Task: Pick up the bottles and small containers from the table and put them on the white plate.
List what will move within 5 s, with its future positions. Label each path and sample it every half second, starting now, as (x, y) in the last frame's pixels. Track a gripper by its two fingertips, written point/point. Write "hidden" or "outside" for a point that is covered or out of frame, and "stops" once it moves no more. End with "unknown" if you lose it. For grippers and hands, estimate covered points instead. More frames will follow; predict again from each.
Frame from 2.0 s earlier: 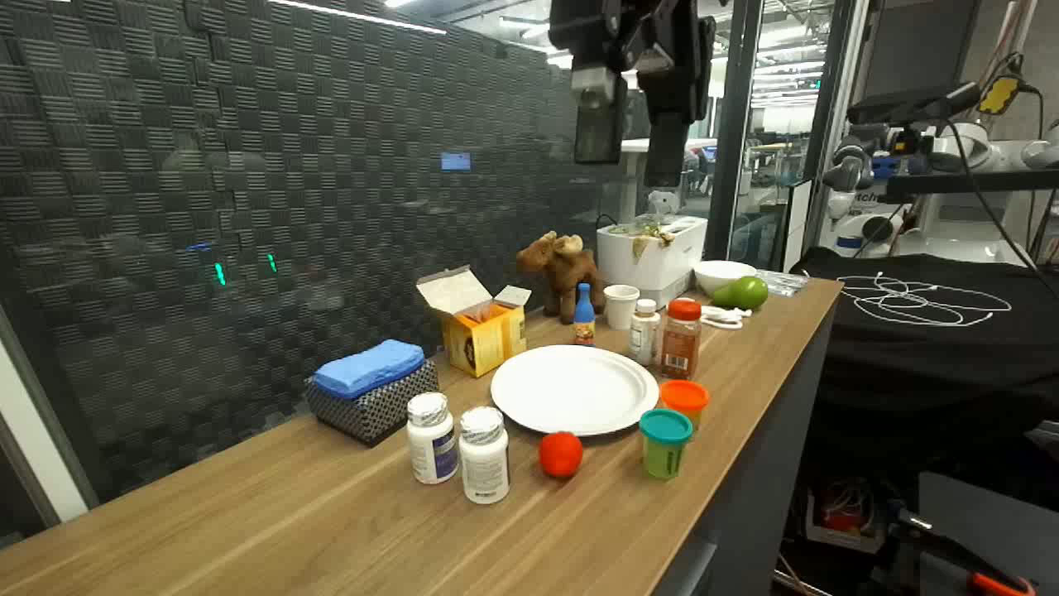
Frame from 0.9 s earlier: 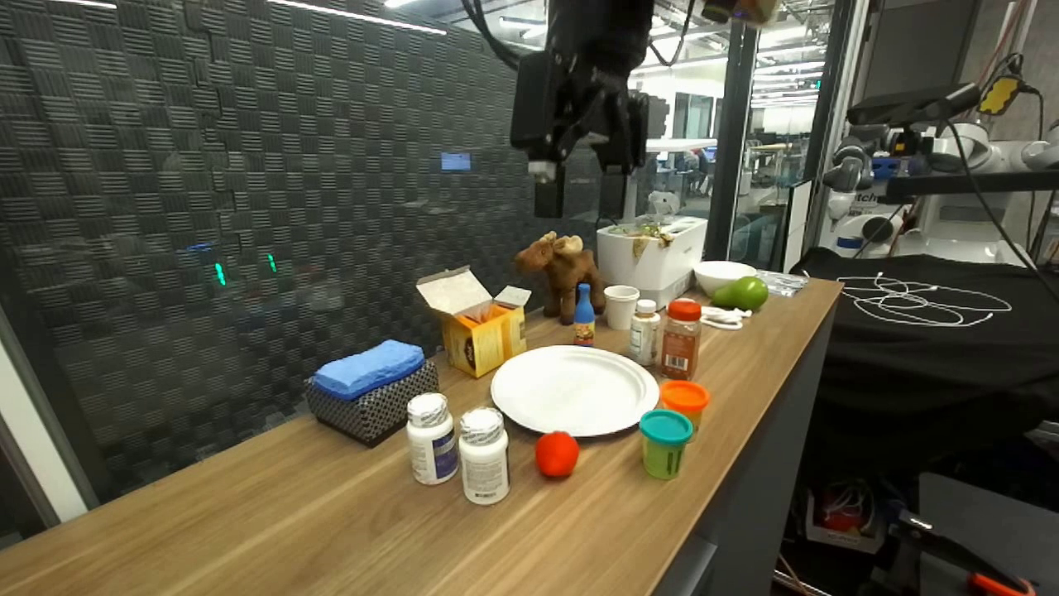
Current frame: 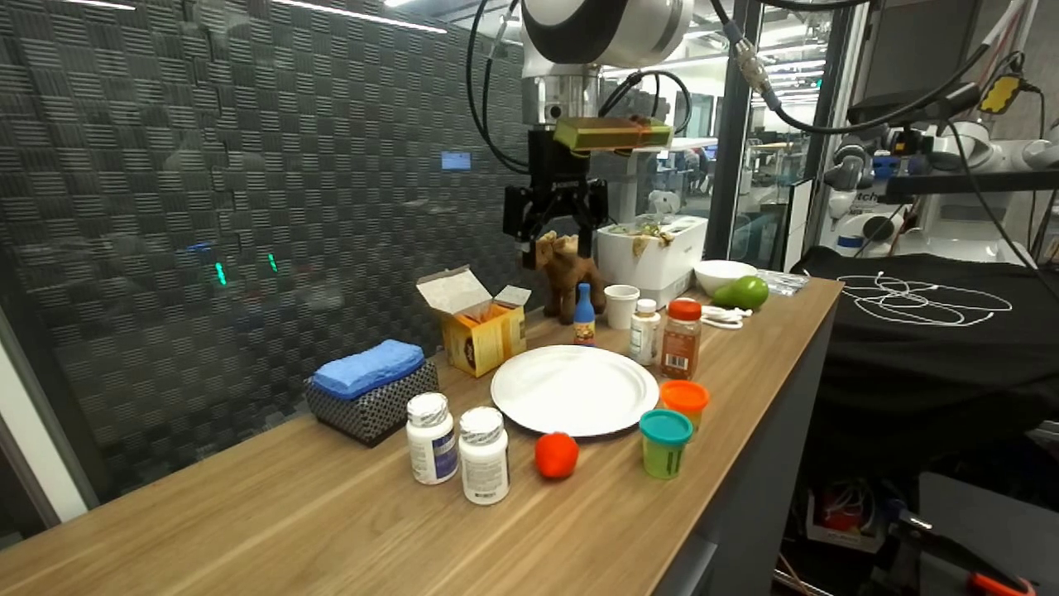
blue toy sauce bottle: (584, 316) (584, 316) (584, 316) (584, 315) (581, 310) (578, 304) (541, 280) (520, 331) (525, 363) (534, 354) (532, 351)
gripper: (583, 258)/(533, 270) (596, 270)/(548, 280) (601, 277)/(553, 287) (597, 290)/(557, 297) (585, 295)/(572, 297) (586, 287)/(576, 289) (545, 242)/(532, 242) (527, 302)/(514, 302) (528, 326)/(515, 327) (537, 321)/(525, 323) (537, 322)/(525, 323)

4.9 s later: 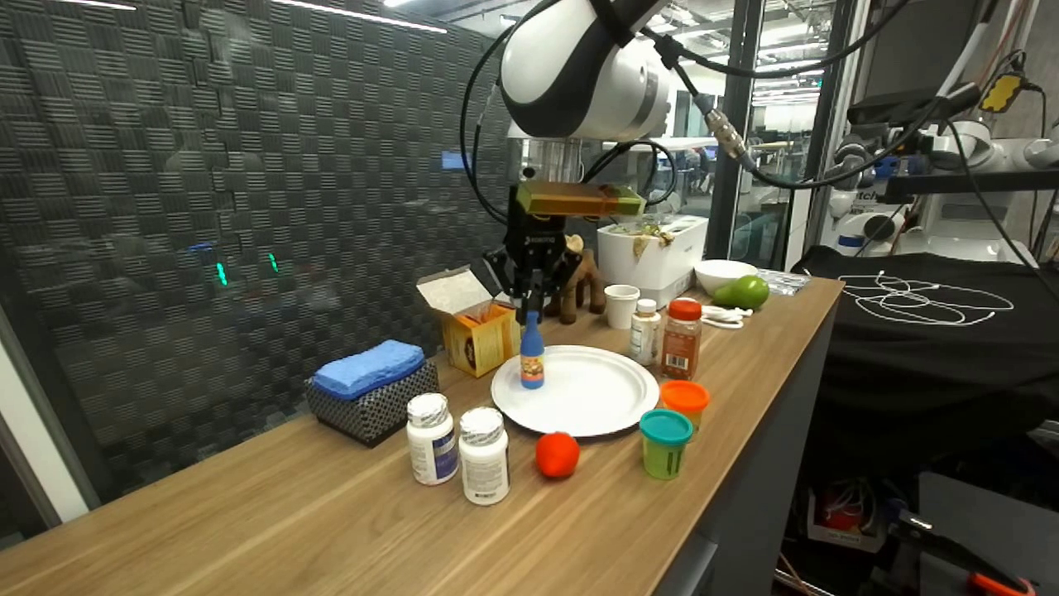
gripper: (536, 322)/(524, 323) (537, 321)/(525, 322) (551, 316)/(510, 319) (563, 279)/(506, 280) (536, 264)/(471, 266) (468, 339)/(394, 368) (455, 379)/(389, 421) (454, 376)/(395, 417) (455, 378)/(400, 420) (450, 396)/(405, 432) (443, 401)/(417, 420)

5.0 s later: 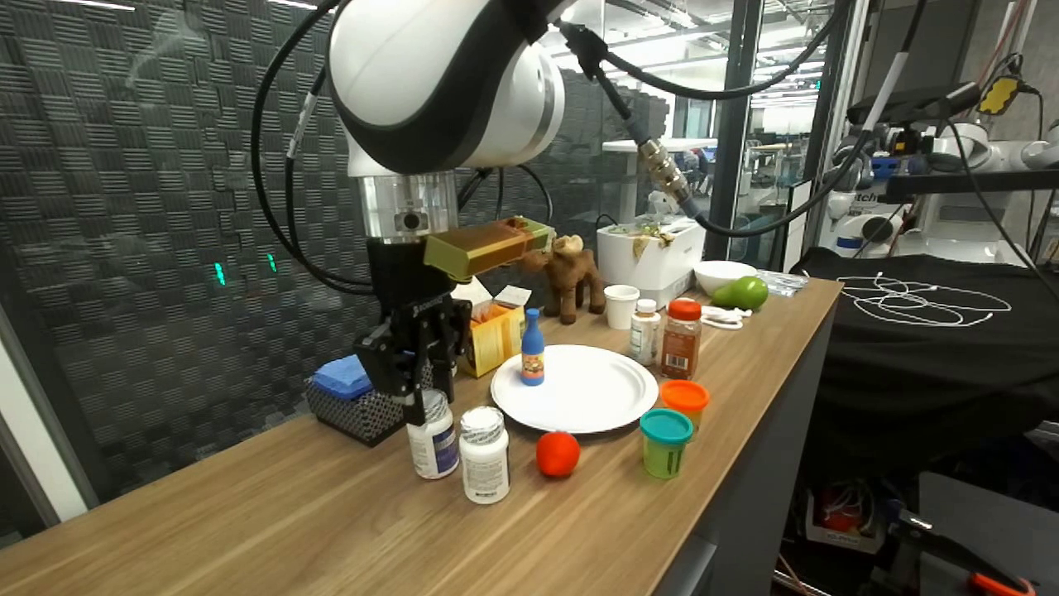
white pill bottle with purple label: (432, 434) (451, 377) (513, 344) (521, 354) (528, 361) (531, 366) stops
gripper: (443, 401)/(417, 420) (463, 347)/(433, 360) (526, 316)/(492, 324) (548, 346)/(512, 351) (544, 338)/(511, 338) (542, 346)/(509, 348) (549, 351)/(518, 354) (560, 351)/(512, 355) (567, 324)/(499, 328) (543, 338)/(461, 349) (523, 404)/(439, 434)

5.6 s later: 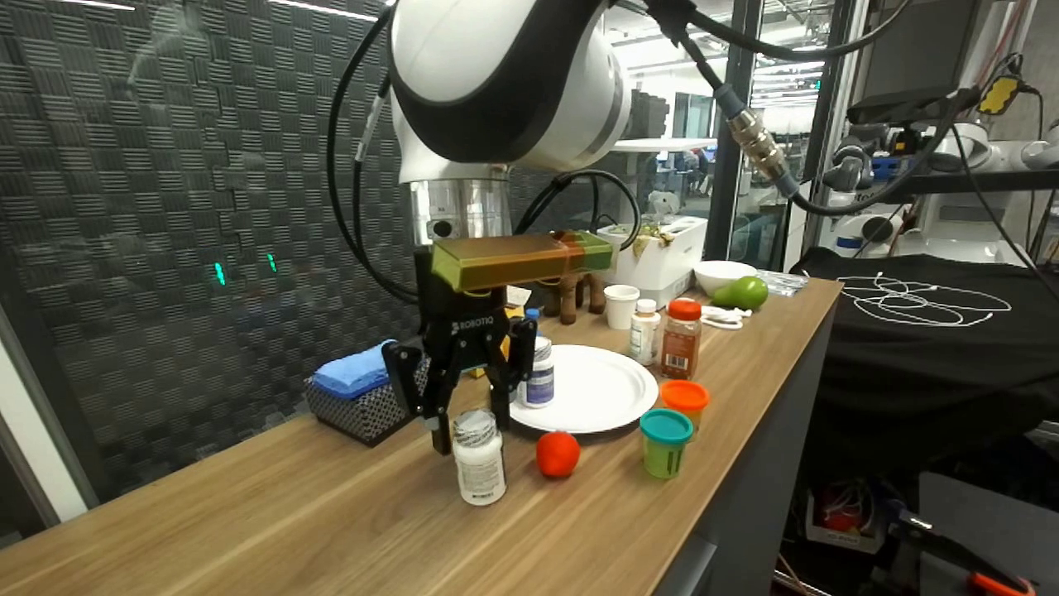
white pill bottle with printed label: (478, 459) (474, 428) (492, 352) (535, 298) (582, 299) (587, 312) (578, 328) (569, 343) (565, 345) stops
gripper: (501, 426)/(444, 450) (492, 409)/(454, 422) (506, 306)/(469, 307) (559, 269)/(524, 266) (611, 268)/(578, 264) (607, 312)/(575, 309) (592, 315)/(563, 311) (582, 329)/(554, 324) (574, 332)/(546, 327) (574, 333)/(541, 326) (593, 302)/(535, 290)

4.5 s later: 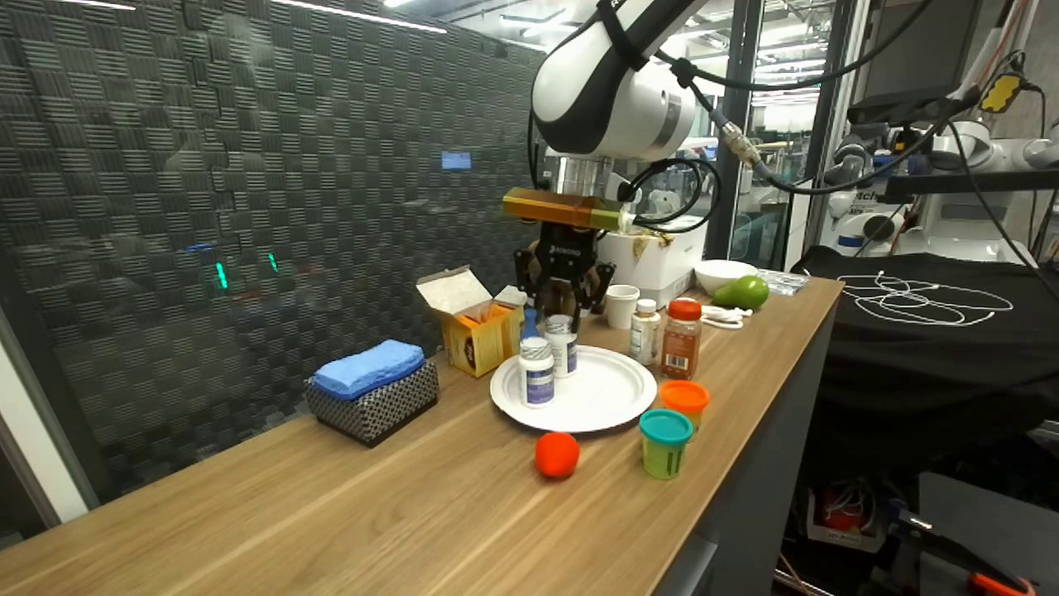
small supplement bottle with white cap: (644, 333) (644, 333) (644, 333) (644, 333) (644, 333) (644, 333) (644, 333) (644, 331) (641, 317) (609, 297) (588, 306)
gripper: (575, 333)/(540, 325) (594, 298)/(537, 286) (630, 264)/(571, 255) (642, 275)/(588, 271) (658, 281)/(610, 286) (662, 295)/(618, 303) (664, 307)/(625, 316) (658, 311)/(645, 316) (655, 296)/(642, 300) (617, 259)/(602, 262) (602, 278)/(586, 283)

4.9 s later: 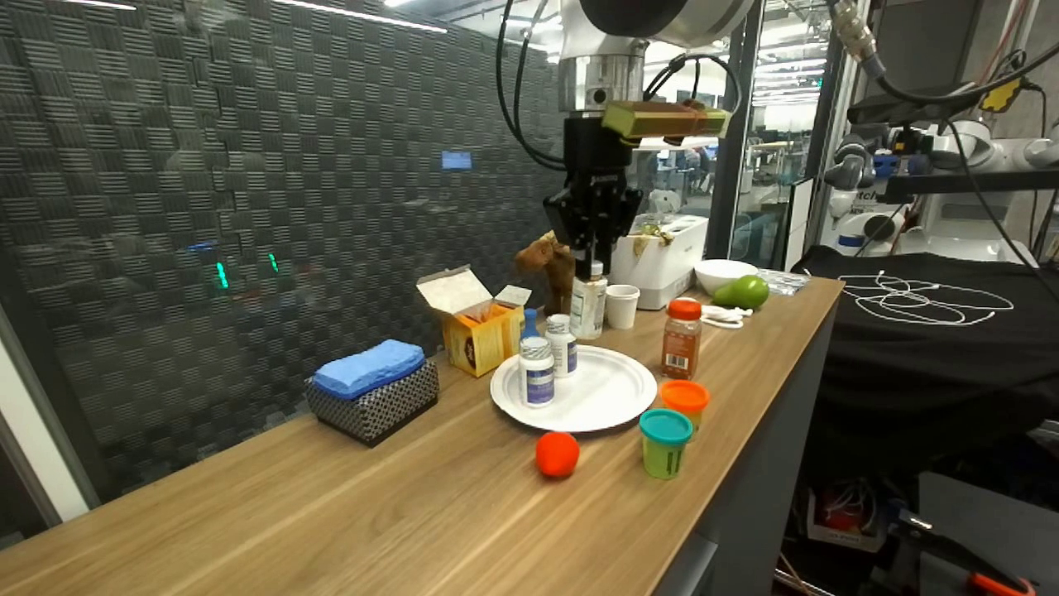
small supplement bottle with white cap: (587, 301) (590, 318) (586, 349) (579, 343) (570, 352) (567, 356) stops
gripper: (603, 273)/(587, 277) (604, 289)/(587, 294) (599, 320)/(583, 326) (592, 315)/(575, 320) (584, 324)/(567, 329) (580, 328)/(563, 333) (590, 321)/(551, 333) (606, 290)/(554, 303) (682, 270)/(633, 281) (706, 287)/(667, 300) (700, 307)/(666, 322)

